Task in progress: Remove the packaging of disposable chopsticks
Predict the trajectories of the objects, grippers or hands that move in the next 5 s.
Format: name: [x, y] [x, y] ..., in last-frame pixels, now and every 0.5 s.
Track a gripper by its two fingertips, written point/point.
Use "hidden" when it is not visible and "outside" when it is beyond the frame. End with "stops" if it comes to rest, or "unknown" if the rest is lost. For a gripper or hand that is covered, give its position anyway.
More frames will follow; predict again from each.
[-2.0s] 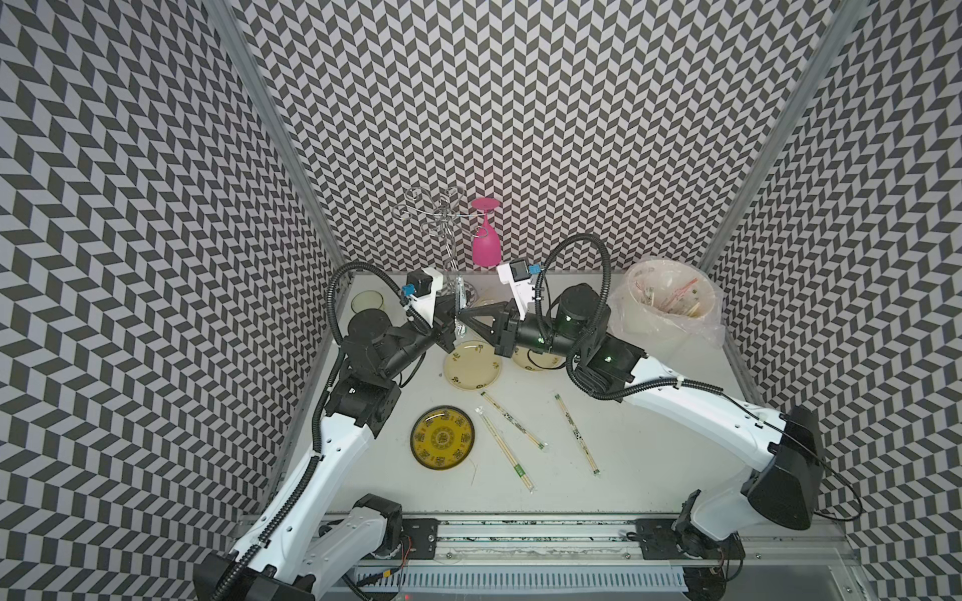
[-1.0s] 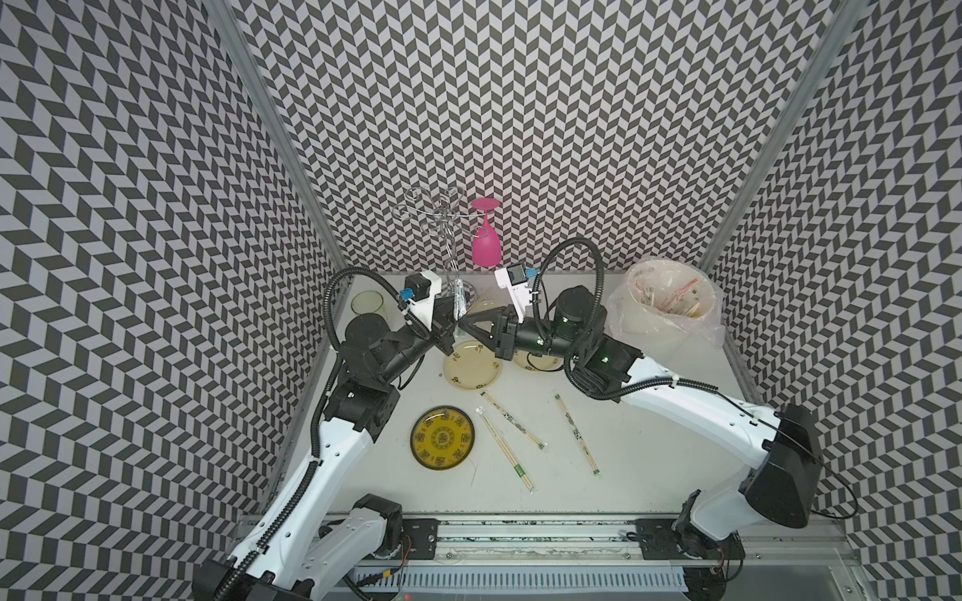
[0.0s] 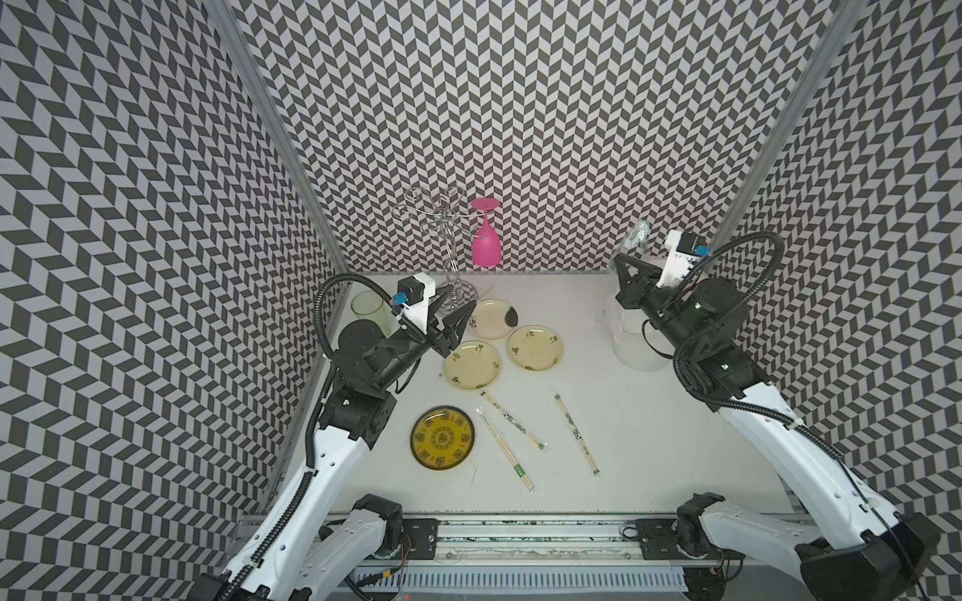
clear plastic chopstick wrapper: [633, 242] [681, 264] hidden hidden hidden hidden hidden hidden hidden hidden hidden
left gripper: [452, 285]/[476, 302] [452, 285]/[476, 302] [449, 284]/[473, 300] [448, 284]/[472, 300] [447, 284]/[470, 299] [452, 289]/[475, 305] [496, 386]/[507, 405] [510, 423]/[520, 443] [510, 426]/[519, 443] [518, 430]/[522, 437] [527, 424]/[530, 427]
right gripper: [618, 255]/[615, 260] [663, 278]/[660, 284] [666, 272]/[664, 296] [643, 268]/[639, 286] [621, 265]/[614, 276] [591, 299]/[577, 306] [636, 325]/[618, 330] [664, 337]/[647, 343] [670, 343]/[653, 348] stops

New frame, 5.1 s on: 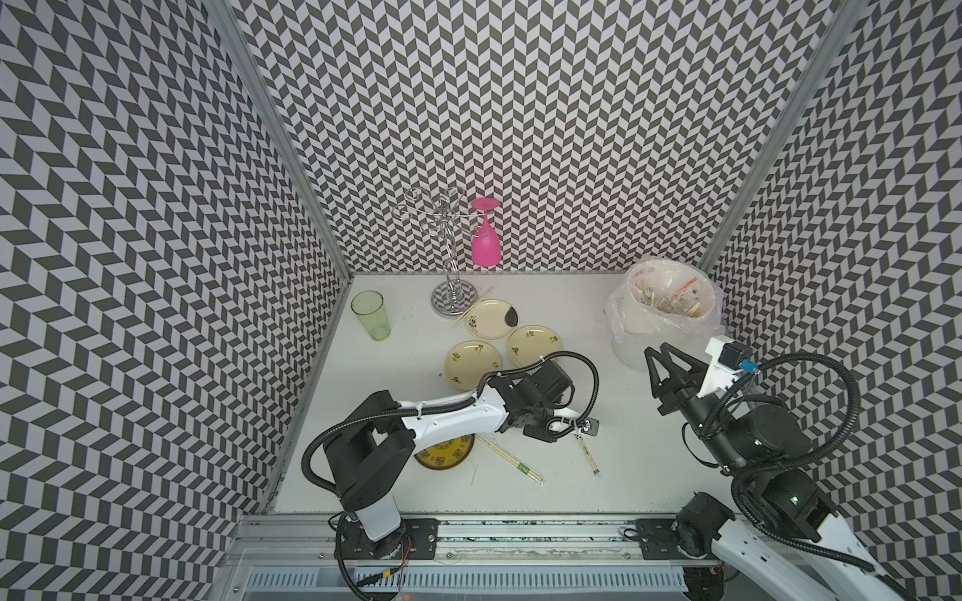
pair of wooden chopsticks: hidden hidden [523, 330] [522, 334] [521, 336] [519, 338] [519, 340] [519, 342] [517, 343] [519, 334] [539, 289]
clear plastic chopstick wrapper: hidden hidden [523, 328] [522, 332] [521, 334] [519, 336] [519, 338] [519, 341] [517, 341] [519, 332] [539, 286]
left gripper: [529, 422]/[532, 425] [529, 353]/[531, 357] [528, 299]/[529, 304] [520, 310]/[520, 314] [518, 305]/[521, 318] [516, 301]/[521, 323] [513, 298]/[520, 323] [509, 301]/[510, 309] [504, 288]/[505, 291] [504, 280]/[507, 283] [530, 311]/[531, 314]
right gripper: [664, 346]/[646, 350] [613, 339]/[599, 353] [564, 334]/[553, 356] [528, 337]/[516, 365] [523, 346]/[514, 366] [519, 356]/[513, 367] [516, 364]/[513, 369] [518, 366]/[515, 371] [510, 364]/[507, 369] [504, 352]/[502, 357] [521, 302]/[519, 307]

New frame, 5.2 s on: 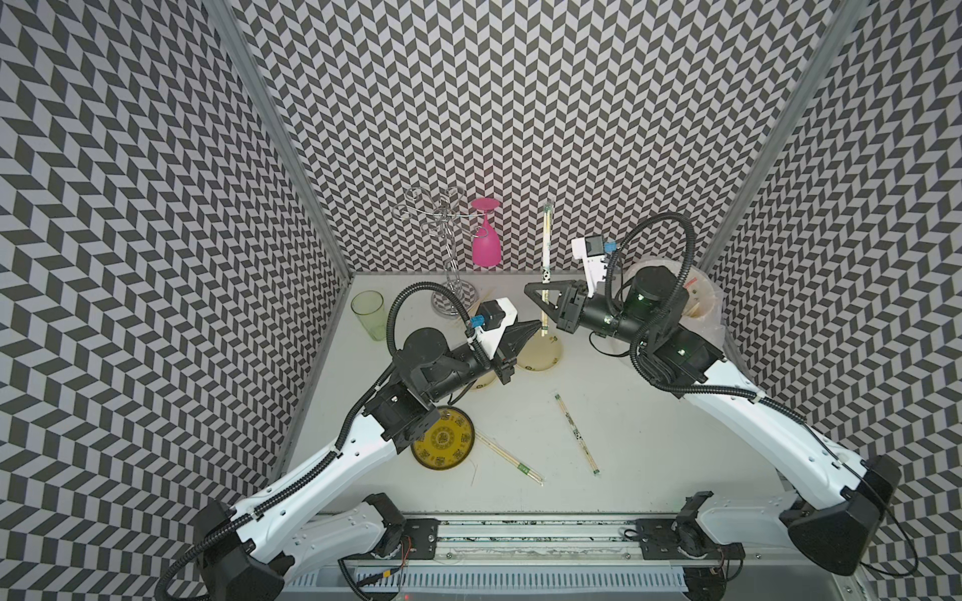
pair of wooden chopsticks: [546, 273] [530, 343] [529, 350] [529, 353] [528, 356] [528, 358] [525, 355] [522, 350] [524, 311] [550, 281] [565, 282]
clear plastic chopstick wrapper: [546, 270] [529, 341] [528, 349] [528, 352] [528, 355] [528, 358] [526, 357] [523, 354] [525, 326] [540, 304] [553, 306]
left gripper: [538, 322]/[540, 325] [506, 296]/[524, 322] [511, 302]/[523, 327] [517, 310]/[523, 332] [518, 314]/[522, 328] [518, 318]/[520, 324] [514, 304]/[516, 309] [508, 285]/[510, 289] [517, 286]/[520, 291] [523, 308]/[526, 312] [512, 308]/[520, 328]
right gripper: [526, 285]/[525, 290] [522, 370]/[520, 375] [525, 376]/[523, 380] [528, 376]/[526, 380] [530, 378]/[528, 383] [532, 381]/[529, 385] [523, 374]/[521, 378] [511, 363]/[510, 368] [515, 323]/[514, 328] [539, 293]/[537, 298] [549, 294]/[546, 298]

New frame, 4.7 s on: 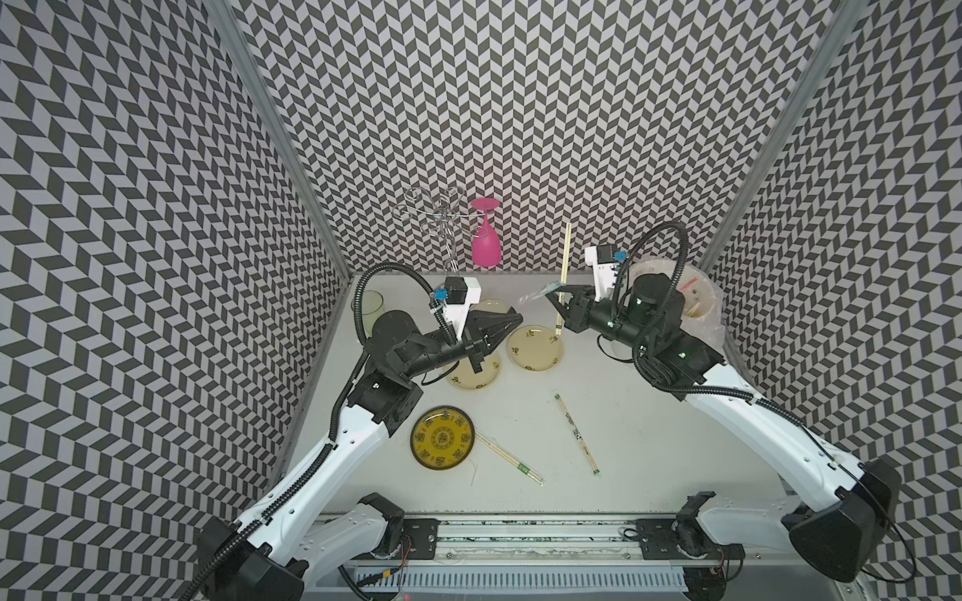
pair of wooden chopsticks: [564, 279] [567, 284] [528, 341] [518, 342] [508, 342] [503, 340] [497, 335] stops
clear plastic chopstick wrapper: [547, 304] [558, 308] [525, 374] [518, 371] [512, 369] [506, 368] [507, 368] [554, 333] [611, 290] [658, 258] hidden
left gripper: [520, 314]/[523, 319] [505, 304]/[517, 337] [501, 297]/[511, 332] [503, 306]/[510, 327] [506, 314]/[508, 321] [501, 311]/[502, 315] [493, 306]/[495, 310] stops
right gripper: [549, 291]/[546, 296] [550, 296]/[547, 300] [520, 364]/[519, 368] [519, 358]/[511, 376] [517, 353]/[504, 383] [527, 365]/[515, 386] [531, 371]/[527, 378] [572, 343]/[569, 348] [623, 308]/[620, 313] [664, 278]/[660, 290] [660, 274]/[652, 294]

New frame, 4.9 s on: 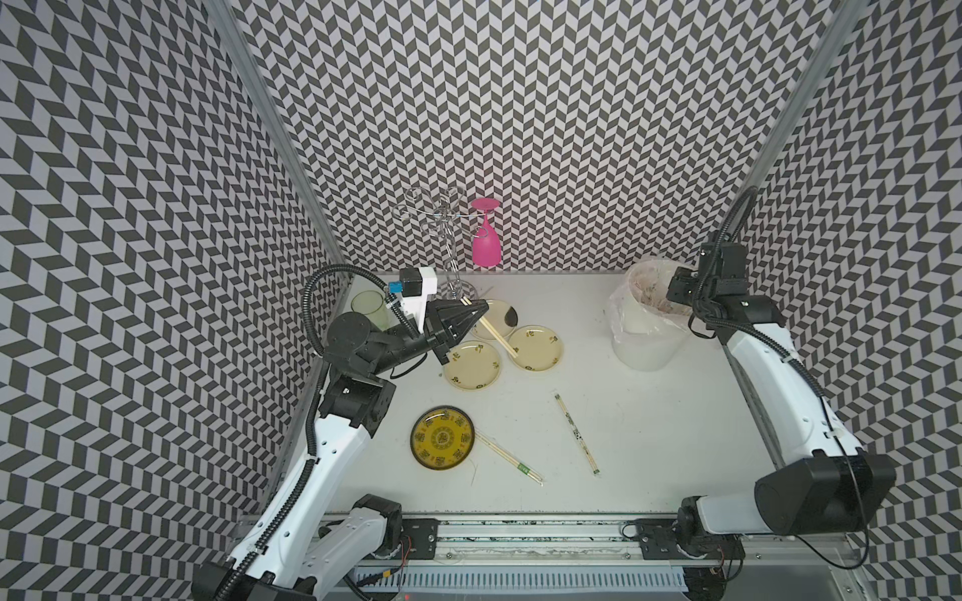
pair of wooden chopsticks: [493, 329] [496, 329] [496, 331] [496, 332] [495, 334] [488, 345] [479, 360] [476, 368] stops
left gripper: [487, 304]/[489, 308] [490, 297]/[491, 302] [494, 301]/[495, 306] [498, 305]/[499, 310] [492, 300]/[496, 307] [445, 291]/[442, 310] [415, 289]/[408, 314] [413, 291]/[407, 317] stops
right gripper: [673, 273]/[667, 296] [607, 276]/[591, 284] [555, 311]/[542, 322] [504, 346]/[493, 359] [498, 349]/[494, 356] [491, 356]/[489, 361] [482, 368]/[481, 372] [478, 374]/[477, 378] stops

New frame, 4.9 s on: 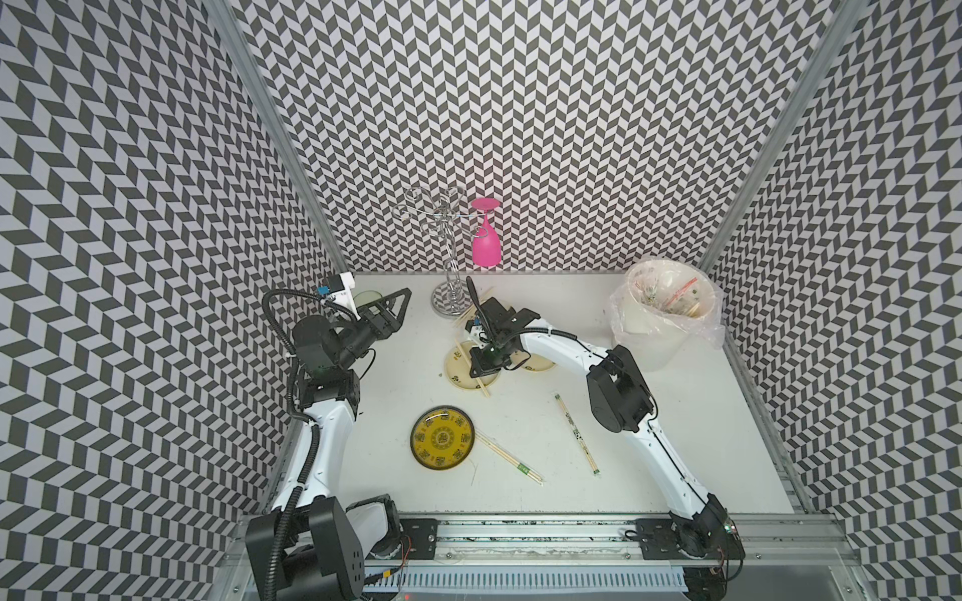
left gripper: [409, 290]/[403, 319] [420, 316]/[416, 334] [450, 338]/[449, 351] [460, 349]/[460, 363] [463, 352]/[463, 365] [466, 355]/[466, 367] [464, 345]/[464, 359] [482, 365]/[486, 382] [525, 416]/[537, 435] [554, 422]/[567, 441] [560, 424]/[570, 437]
right gripper: [472, 371]/[472, 376] [474, 370]/[474, 375] [478, 367]/[477, 372] [476, 369]/[475, 374] [475, 367]/[473, 375] [473, 365]/[472, 376] [480, 348]/[478, 359] [537, 328]/[530, 337] [620, 317]/[607, 322] [652, 312]/[637, 317] [656, 312]/[641, 317]

